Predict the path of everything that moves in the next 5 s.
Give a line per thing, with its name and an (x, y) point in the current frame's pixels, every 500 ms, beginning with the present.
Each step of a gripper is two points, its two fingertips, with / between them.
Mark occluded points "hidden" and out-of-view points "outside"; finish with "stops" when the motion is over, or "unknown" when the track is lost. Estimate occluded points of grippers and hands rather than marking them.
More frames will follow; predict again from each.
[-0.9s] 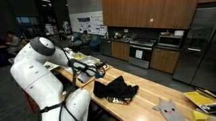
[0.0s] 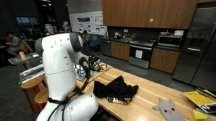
robot gripper: (94, 66)/(99, 68) (90, 65)/(95, 66) (86, 63)/(91, 64) (85, 61)/(90, 63) (86, 60)/(91, 61) (89, 59)/(94, 60) (91, 59)/(96, 60) (93, 58)/(97, 60) (94, 59)/(98, 62) (95, 60)/(98, 63) (97, 58)/(99, 62)

